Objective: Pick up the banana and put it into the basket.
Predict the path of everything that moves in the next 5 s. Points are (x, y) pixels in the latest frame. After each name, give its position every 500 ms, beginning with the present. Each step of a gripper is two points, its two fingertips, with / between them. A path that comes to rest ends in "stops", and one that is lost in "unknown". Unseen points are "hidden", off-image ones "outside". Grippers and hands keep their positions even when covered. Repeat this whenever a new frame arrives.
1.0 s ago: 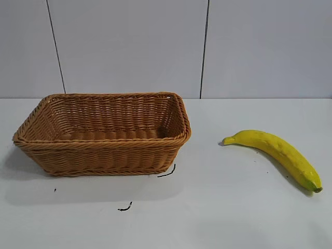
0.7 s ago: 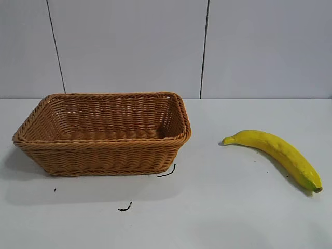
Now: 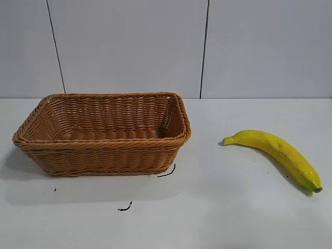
yellow banana: (279, 153) (279, 153) (279, 153) (279, 153) (279, 153) (261, 127) (230, 85) (200, 43) (137, 71) (109, 99) (111, 117)
black robot gripper: outside outside (299, 86)/(331, 76) (271, 129)/(310, 118) (266, 152)/(298, 142) (251, 134)/(276, 125) (224, 93)/(246, 82) (198, 51)/(216, 40) (134, 80)/(152, 68) (108, 92)/(131, 79) (113, 83)/(143, 64)

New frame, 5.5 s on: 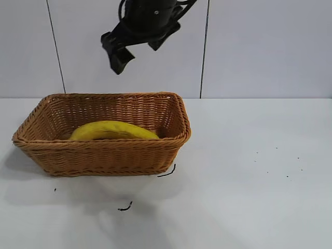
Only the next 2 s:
black robot gripper: (118, 74)/(155, 50) (196, 70)/(239, 58) (273, 65)/(323, 65) (310, 143)/(331, 142) outside

